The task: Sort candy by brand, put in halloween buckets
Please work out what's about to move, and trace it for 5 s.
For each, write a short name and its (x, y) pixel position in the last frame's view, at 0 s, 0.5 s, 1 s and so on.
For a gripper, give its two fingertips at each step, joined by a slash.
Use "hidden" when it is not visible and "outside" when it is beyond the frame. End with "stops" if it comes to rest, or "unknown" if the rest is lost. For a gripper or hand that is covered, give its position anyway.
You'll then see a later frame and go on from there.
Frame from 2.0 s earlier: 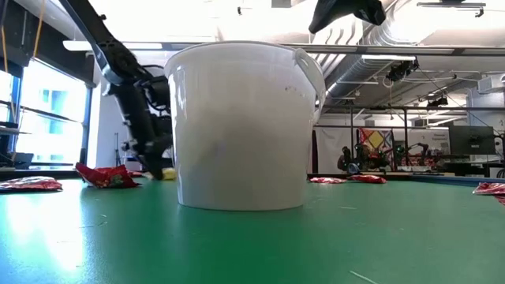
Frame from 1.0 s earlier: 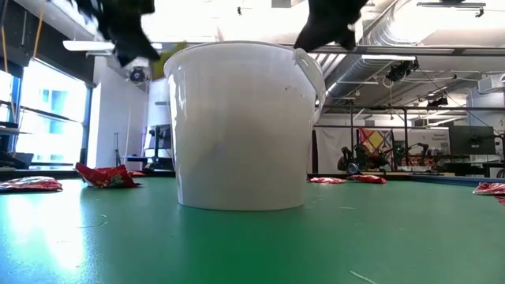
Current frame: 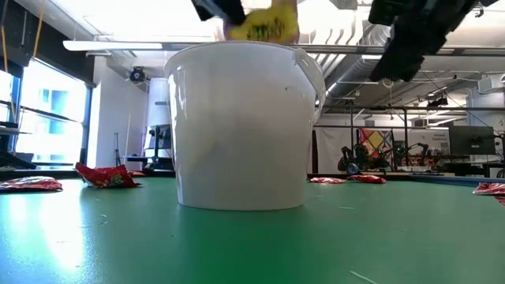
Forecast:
robot's left gripper: (242, 27)/(242, 27) (233, 70)/(233, 70) (216, 66)/(213, 56) (232, 35)/(232, 18) (257, 55)/(258, 46) (230, 87)/(230, 87) (190, 55)/(190, 55) (153, 62)/(153, 62) (146, 60)/(146, 60) (142, 57)/(142, 57) (141, 57)/(141, 57)
robot's right gripper: (373, 78)/(373, 78) (390, 72)/(390, 72) (403, 78)/(403, 78) (455, 97)/(453, 99) outside outside outside outside outside (217, 33)/(217, 33) (226, 87)/(229, 89)

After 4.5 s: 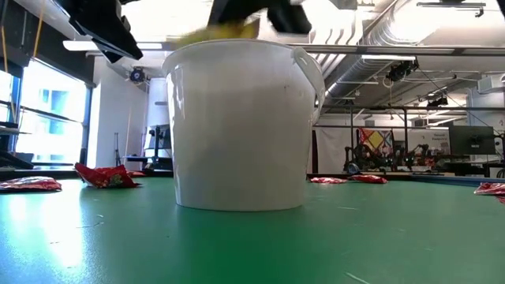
robot's left gripper: (142, 57)/(142, 57) (141, 57)/(141, 57) (145, 60)/(145, 60) (144, 60)/(144, 60) (130, 69)/(130, 69) (100, 55)/(100, 55) (32, 45)/(32, 45) outside outside outside outside
robot's right gripper: (217, 33)/(217, 33) (226, 87)/(229, 89) (214, 47)/(229, 60) (238, 97)/(238, 97) (238, 108)/(238, 108) (232, 39)/(232, 39) (238, 49)/(238, 49) (258, 37)/(258, 37) (277, 33)/(277, 33) (283, 34)/(283, 34) (283, 34)/(283, 34)

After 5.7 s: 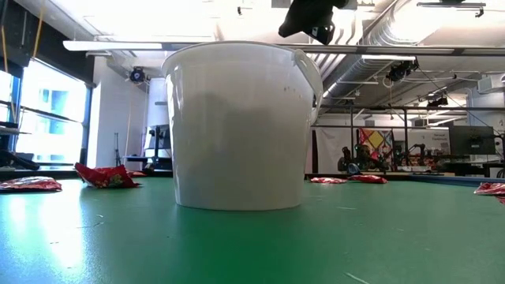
yellow candy packet: hidden hidden hidden hidden (117, 41) (243, 40) hidden hidden hidden hidden hidden
robot's left gripper: outside outside outside outside (121, 44)/(121, 44) (238, 53)/(238, 53) (243, 58)/(244, 56) (245, 44)/(248, 37) (215, 33)/(215, 33) (200, 28)/(200, 28) (187, 20)/(187, 20)
robot's right gripper: (285, 31)/(285, 31) (285, 31)/(285, 31) (285, 31)/(285, 31) (284, 44)/(284, 44) (308, 71)/(308, 71) (344, 82)/(344, 82) (346, 81)/(346, 81) (348, 80)/(348, 80) (341, 56)/(341, 56) (361, 7)/(361, 7) (424, 63)/(424, 68)

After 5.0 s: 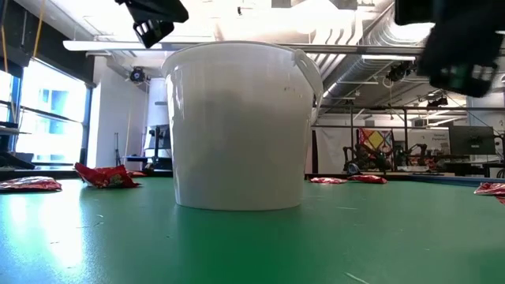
robot's left gripper: (187, 20)/(187, 20) (190, 21)/(190, 21) (193, 25)/(193, 25) (186, 35)/(186, 35) (179, 47)/(179, 47) (162, 52)/(162, 52) (163, 52)/(163, 52) (162, 54)/(162, 54) (159, 58)/(159, 58) (156, 62)/(156, 62) (157, 78)/(157, 78)
robot's right gripper: (424, 63)/(424, 68) outside outside outside outside (254, 19)/(254, 19) (256, 54)/(256, 54) (240, 46)/(255, 62) (222, 60)/(223, 61) (226, 100)/(226, 101) (215, 46)/(216, 47)

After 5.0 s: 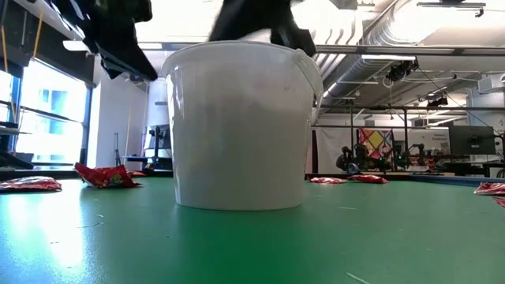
red candy packet: (125, 173) (125, 173) (125, 173) (125, 173) (125, 173) (125, 173) (140, 152) (164, 117) hidden hidden hidden
robot's left gripper: (157, 78)/(157, 78) (154, 105)/(154, 105) (141, 121)/(144, 121) (114, 152)/(125, 157) (108, 167)/(118, 174) (112, 176)/(114, 179) (128, 158)/(128, 158) (157, 110)/(157, 110) (193, 86)/(193, 86) (228, 86)/(228, 86) (247, 121)/(247, 121)
robot's right gripper: (215, 46)/(216, 47) (225, 38)/(225, 38) (195, 34)/(195, 34) (219, 39)/(219, 39) (220, 41)/(220, 41) (221, 43)/(221, 43) (241, 37)/(241, 37) (257, 53)/(257, 53) (260, 62)/(260, 62) (289, 76)/(289, 76) (313, 76)/(313, 76)

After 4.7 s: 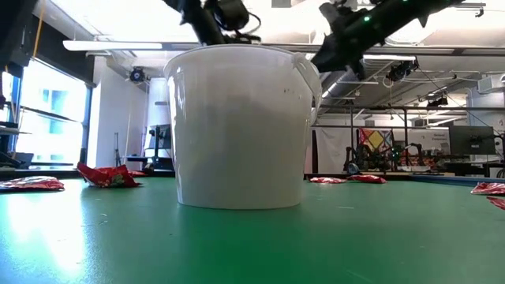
red candy packet: (367, 179) (367, 179) (367, 179) (367, 179) (367, 179) (367, 179) (367, 179) (368, 178) (341, 137) hidden hidden
robot's left gripper: (240, 99)/(240, 99) (246, 130)/(246, 130) (246, 134)/(247, 134) (243, 119)/(245, 119) (238, 87)/(238, 87) (221, 83)/(221, 83) (215, 88)/(215, 88) (198, 95)/(198, 95) (183, 96)/(183, 95) (173, 97)/(173, 97) (174, 92)/(174, 92)
robot's right gripper: (304, 72)/(304, 72) (313, 76)/(313, 76) (314, 77)/(314, 77) (326, 96)/(328, 97) (351, 126)/(363, 129) (353, 158)/(371, 160) (349, 178)/(366, 179) (356, 181)/(360, 181) (338, 143)/(338, 143) (290, 82)/(290, 82) (256, 109)/(256, 109)

